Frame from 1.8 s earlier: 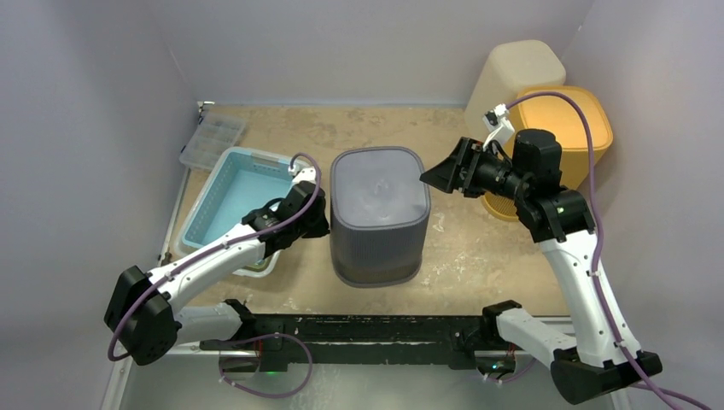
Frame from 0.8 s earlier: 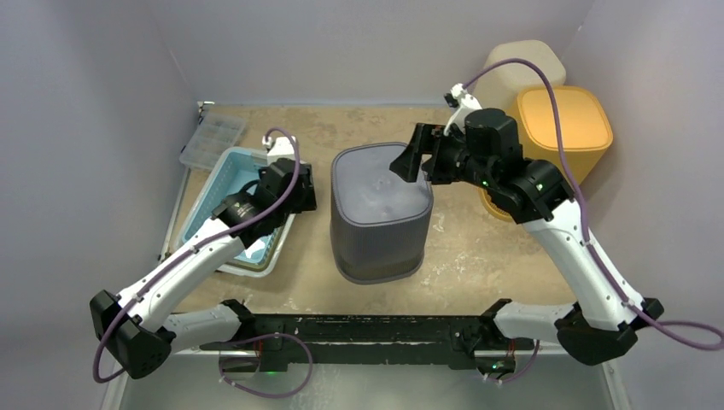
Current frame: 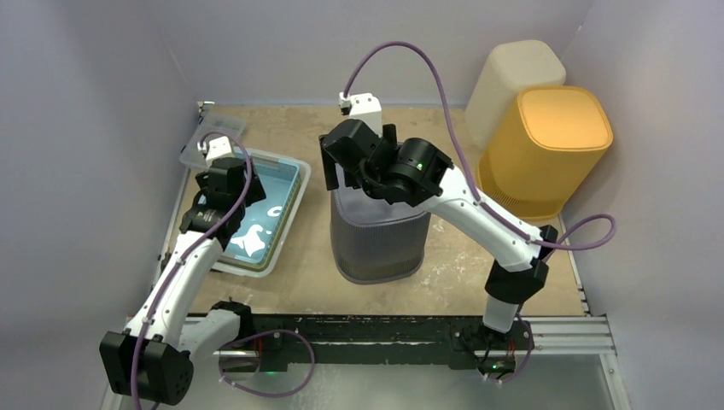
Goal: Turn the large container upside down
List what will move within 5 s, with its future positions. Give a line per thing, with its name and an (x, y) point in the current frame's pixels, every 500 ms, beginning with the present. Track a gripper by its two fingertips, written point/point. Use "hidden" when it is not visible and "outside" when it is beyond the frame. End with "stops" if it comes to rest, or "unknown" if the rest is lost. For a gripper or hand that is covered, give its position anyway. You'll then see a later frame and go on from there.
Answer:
large grey bin: (381, 213) (381, 213) (382, 213) (382, 213) (413, 218) (410, 219) (411, 219) (443, 219) (484, 222) (494, 224) (494, 224)
robot's right gripper: (335, 169)/(375, 162) (327, 172)/(367, 163) (323, 170)/(362, 163) (336, 165)/(376, 160) (374, 172)/(415, 173) (347, 177)/(388, 172) (313, 185)/(350, 177) (341, 179)/(380, 181) (398, 186)/(435, 195) (400, 191)/(436, 201) (364, 134)/(404, 139)

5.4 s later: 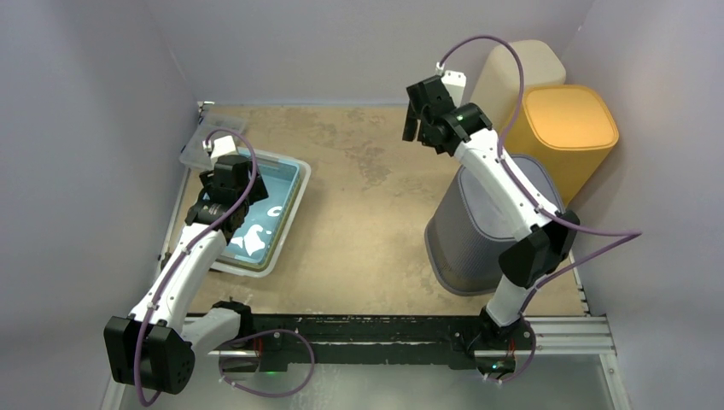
large grey bin: (494, 224) (508, 239) (508, 239) (511, 239) (525, 239) (541, 240) (556, 240) (565, 240) stops
robot's left gripper: (227, 194)/(255, 185) (229, 194)/(257, 186) (230, 194)/(257, 186) (230, 194)/(257, 186) (231, 194)/(259, 186) (232, 194)/(259, 186) (232, 194)/(260, 186) (233, 194)/(260, 187) (236, 196)/(263, 188) (265, 193)/(287, 191) (290, 201)/(297, 201)
robot's right gripper: (417, 134)/(453, 140) (433, 150)/(471, 160) (368, 171)/(404, 167) (373, 263)/(411, 260) (422, 246)/(457, 259) (438, 238)/(471, 256) (453, 221)/(484, 242) (464, 218)/(494, 240) (446, 212)/(476, 231) (413, 216)/(441, 226) (379, 230)/(403, 233)

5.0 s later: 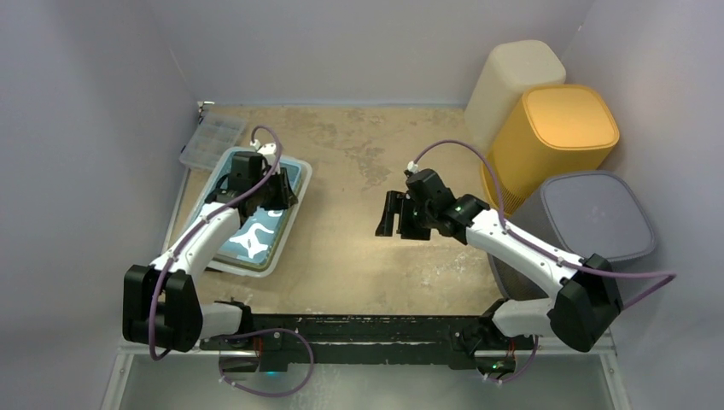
light blue perforated basket: (251, 211) (280, 214) (316, 215) (331, 215) (331, 215) (331, 215) (330, 215) (329, 210) stops
olive green basket: (251, 213) (280, 217) (316, 220) (331, 220) stops
translucent white tub: (251, 212) (280, 216) (316, 219) (331, 220) stops
robot's left gripper: (291, 201)/(297, 200) (327, 205)/(331, 204) (363, 195)/(368, 192) (335, 184)/(353, 177) (283, 209)/(308, 203) (282, 219)/(306, 214) (283, 220)/(306, 216) (288, 221)/(302, 218) (287, 225)/(302, 222) (288, 225)/(302, 222) (292, 223)/(295, 222)
robot's right gripper: (378, 232)/(402, 235) (381, 228)/(407, 232) (386, 216)/(412, 224) (377, 216)/(401, 224) (359, 217)/(375, 219) (367, 218)/(371, 218) (364, 212)/(365, 212) (365, 209)/(367, 209) (364, 198)/(365, 198) stops

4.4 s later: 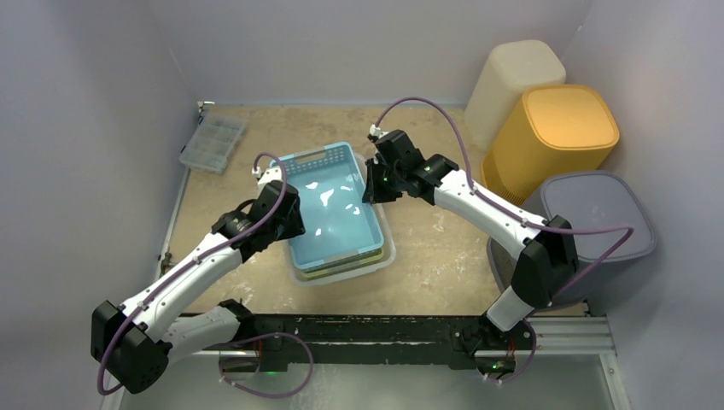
light blue perforated basket: (328, 206) (329, 208) (323, 201) (314, 189) (318, 188) (315, 186) (315, 184) (313, 182) (313, 181) (314, 180) (340, 170)
robot's left gripper: (288, 226)/(301, 223) (292, 223)/(296, 222) (292, 221)/(294, 221) (285, 210)/(287, 208) (295, 216)/(296, 214) (296, 216)/(297, 215) (298, 217)/(299, 215) (300, 217)/(301, 216) (300, 217)/(301, 215) (300, 215)/(301, 214) (297, 227)/(309, 209)
robot's right gripper: (364, 200)/(366, 200) (366, 200)/(368, 200) (355, 193)/(376, 193) (365, 195)/(390, 198) (343, 221)/(360, 223) (335, 221)/(347, 223) (333, 218)/(341, 219) (331, 208)/(336, 209) (326, 205)/(332, 206) (328, 205)/(331, 205) (335, 199)/(339, 199)

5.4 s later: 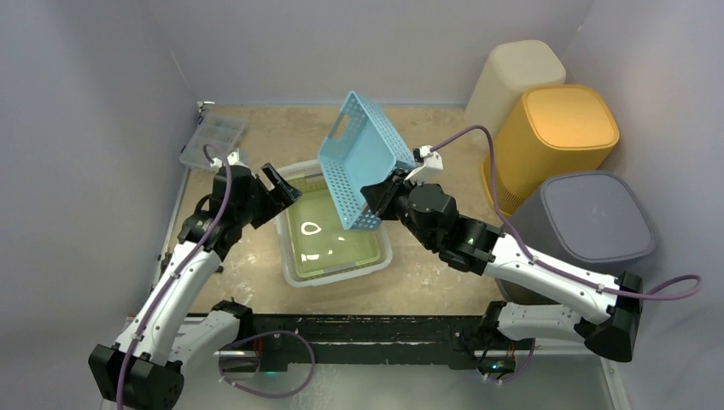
light blue perforated basket: (365, 161) (406, 153) (408, 157) (407, 166) (412, 165) (414, 166) (422, 171) (424, 174) stops
olive green basket: (331, 221) (331, 221) (331, 221) (331, 221) (321, 220) (311, 218) stops
translucent white tub: (333, 220) (333, 220) (333, 220) (333, 220) (322, 219) (312, 216) stops
robot's left gripper: (277, 209)/(299, 193) (250, 208)/(279, 200) (251, 215)/(280, 209) (257, 222)/(282, 218) (254, 223)/(272, 219) (240, 225)/(258, 220) (241, 225)/(258, 220) (241, 225)/(258, 220) (241, 225)/(258, 220) (241, 225)/(259, 220) (234, 209)/(261, 201)
robot's right gripper: (364, 188)/(368, 188) (395, 183)/(400, 182) (403, 188)/(407, 186) (400, 200)/(402, 197) (402, 203)/(404, 200) (401, 208)/(404, 205) (400, 217)/(404, 212) (396, 223)/(402, 214) (388, 222)/(402, 207) (429, 191)/(463, 201) (437, 182)/(468, 195)

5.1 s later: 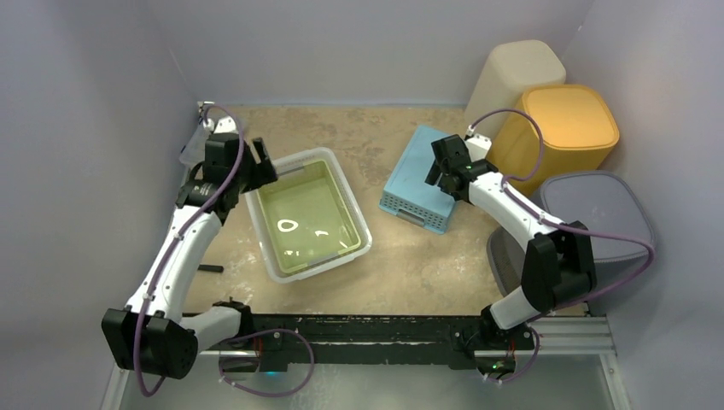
light blue perforated basket: (425, 179) (425, 179) (424, 178) (421, 177) (421, 178) (421, 179) (421, 169) (430, 155) (434, 152) stops
robot's left gripper: (249, 178)/(276, 170) (362, 172)/(385, 174) (386, 187)/(402, 189) (386, 193)/(399, 195) (380, 190)/(398, 192) (298, 167)/(331, 163) (251, 209)/(286, 203) (255, 211)/(290, 206) (255, 213)/(290, 208) stops
robot's right gripper: (439, 181)/(469, 194) (434, 181)/(464, 194) (430, 180)/(460, 190) (424, 169)/(455, 175) (431, 169)/(463, 176) (386, 209)/(414, 213) (380, 193)/(411, 200) (400, 181)/(430, 187) (407, 179)/(437, 184) (410, 165)/(442, 171) (359, 185)/(388, 184)

